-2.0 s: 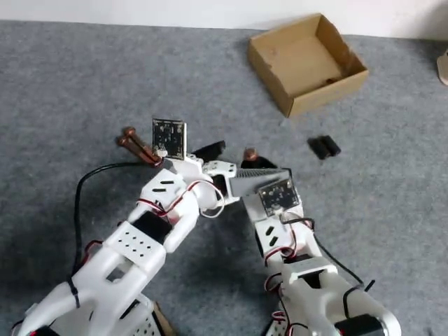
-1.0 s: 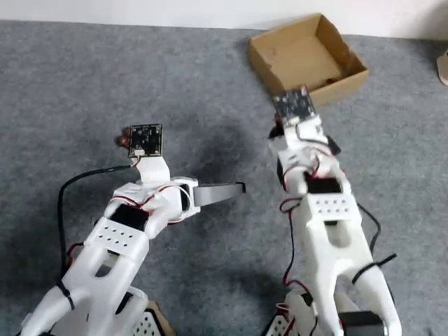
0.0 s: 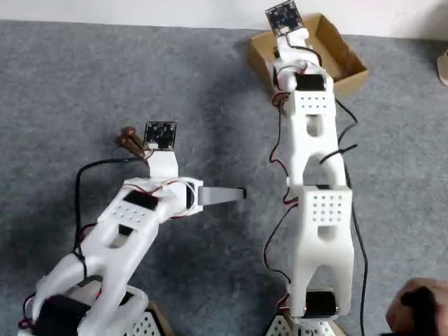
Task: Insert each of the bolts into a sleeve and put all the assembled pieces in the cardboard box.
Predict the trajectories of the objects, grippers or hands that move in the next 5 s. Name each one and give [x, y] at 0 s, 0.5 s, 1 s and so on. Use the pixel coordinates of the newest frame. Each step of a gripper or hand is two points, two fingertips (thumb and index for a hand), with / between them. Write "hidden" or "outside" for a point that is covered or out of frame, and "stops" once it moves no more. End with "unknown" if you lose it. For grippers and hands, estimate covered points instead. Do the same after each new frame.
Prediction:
right gripper: [296, 62]/[282, 66] [300, 74]/[286, 80] [307, 78]/[286, 84] [319, 86]/[293, 91] [337, 102]/[310, 104] [337, 117]/[310, 119] [334, 125]/[307, 128] [333, 130]/[307, 132] [339, 128]/[313, 129] [343, 131]/[316, 131] [338, 134]/[314, 141]
hand on the right: [394, 329]/[406, 314] [373, 315]/[395, 332] outside outside outside outside outside outside outside outside outside

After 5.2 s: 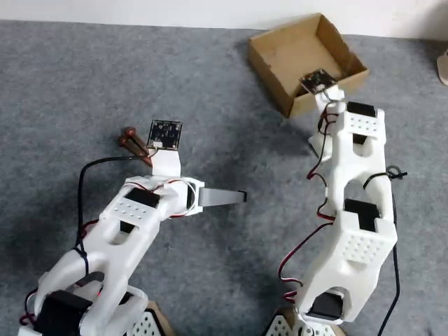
copper bolt: [137, 151] [137, 151] [137, 151] [137, 151] hidden [137, 151] [137, 151] [137, 151] [137, 151] [136, 160] [149, 166]
left gripper: [170, 190]/[246, 197] [170, 190]/[246, 197] [170, 190]/[246, 197] [166, 186]/[241, 189] [146, 174]/[218, 160] [125, 162]/[175, 141] [118, 156]/[150, 140] [119, 153]/[141, 140] [120, 150]/[132, 141] [127, 154]/[137, 149] [142, 158]/[151, 155]
right gripper: [335, 134]/[312, 145] [327, 138]/[309, 150] [325, 142]/[311, 152] [326, 145]/[312, 151] [316, 162]/[301, 164] [305, 180]/[290, 181] [302, 185]/[287, 187] [301, 185]/[286, 187] [300, 184]/[286, 187] [300, 184]/[286, 187] [289, 180]/[274, 183]

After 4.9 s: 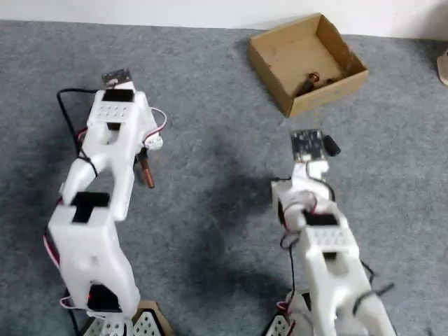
copper bolt: [145, 168] [164, 158] [193, 131] [223, 150] [228, 158] [232, 162] [236, 165] [249, 172] [268, 180] hidden hidden
black sleeve: hidden [274, 188] [265, 181] [247, 184] [248, 186] [249, 186] [250, 186] hidden hidden hidden hidden
left gripper: [138, 160]/[147, 156] [158, 150]/[167, 148] [188, 123]/[197, 117] [217, 137]/[227, 134] [221, 145]/[231, 142] [226, 150]/[236, 148] [231, 155]/[240, 153] [228, 158]/[252, 160] [222, 160]/[270, 167] [203, 177]/[262, 187] [175, 204]/[237, 215]
right gripper: [291, 181]/[277, 183] [278, 179]/[262, 183] [267, 169]/[251, 174] [249, 168]/[234, 177] [250, 169]/[234, 179] [251, 170]/[236, 179] [253, 170]/[238, 180] [262, 172]/[246, 181] [274, 175]/[259, 183] [283, 162]/[268, 169] [290, 139]/[276, 145]

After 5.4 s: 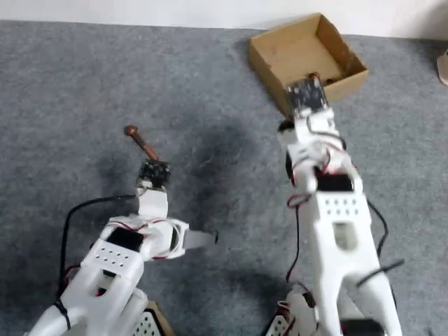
copper bolt: hidden hidden hidden hidden hidden [295, 67] [290, 69] [279, 73] stops
black sleeve: hidden hidden hidden hidden hidden hidden [294, 74] [282, 78] stops
left gripper: [153, 225]/[217, 238] [153, 227]/[216, 243] [153, 229]/[214, 248] [153, 230]/[214, 249] [153, 230]/[214, 249] [153, 230]/[214, 249] [153, 230]/[214, 249] [153, 230]/[214, 249] [153, 230]/[214, 249] [145, 227]/[206, 240] [134, 225]/[197, 228]
right gripper: [295, 121]/[281, 125] [298, 98]/[284, 102] [300, 74]/[286, 79] [297, 65]/[283, 72] [296, 68]/[282, 76] [315, 77]/[290, 85] [335, 97]/[307, 109] [339, 121]/[314, 129] [336, 137]/[321, 145] [343, 138]/[328, 142] [351, 134]/[336, 135]
hand on the right: outside outside outside [400, 333]/[411, 322] [385, 331]/[406, 331] outside outside outside outside outside outside

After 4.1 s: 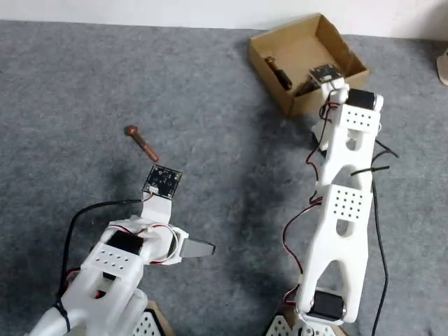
left gripper: [153, 230]/[214, 249] [143, 227]/[204, 238] [132, 220]/[194, 219] [122, 196]/[184, 179] [122, 171]/[170, 157] [125, 154]/[148, 144] [128, 145]/[140, 137] [127, 144]/[140, 136] [127, 142]/[138, 134] [132, 146]/[142, 140] [136, 144]/[145, 139]
right gripper: [336, 141]/[322, 148] [344, 137]/[330, 141] [348, 135]/[333, 136] [332, 148]/[317, 150] [314, 175]/[299, 178] [300, 199]/[285, 203] [290, 207]/[275, 212] [281, 208]/[267, 213] [279, 209]/[265, 215] [277, 210]/[263, 216] [271, 212]/[256, 220]

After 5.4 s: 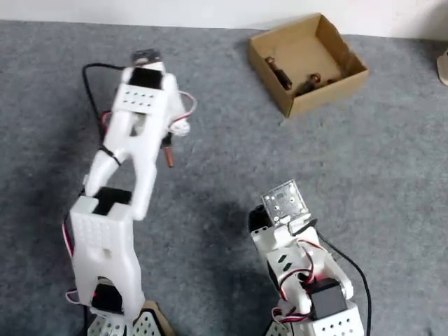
copper bolt: [167, 146] [202, 146] [201, 140] [213, 145] [224, 151] [233, 149] [236, 156] [237, 160] [221, 149] [225, 156] [224, 157]
black sleeve: [263, 216] [258, 216] [247, 192] [247, 193] [247, 194] [247, 195] [251, 193] [260, 188] [255, 190] [248, 194] [243, 201]
left gripper: [162, 144]/[171, 142] [197, 142]/[207, 141] [197, 141]/[206, 139] [209, 145]/[219, 143] [222, 150]/[232, 148] [231, 148]/[241, 146] [234, 155]/[243, 153] [234, 160]/[243, 158] [219, 147]/[228, 145] [222, 152]/[232, 151] [221, 153]/[231, 152]
right gripper: [265, 205]/[251, 213] [260, 204]/[247, 212] [249, 177]/[234, 185] [249, 179]/[234, 187] [249, 180]/[233, 188] [249, 181]/[234, 189] [253, 179]/[238, 187] [263, 174]/[247, 182] [259, 177]/[243, 184] [252, 181]/[236, 189] [245, 188]/[230, 196]

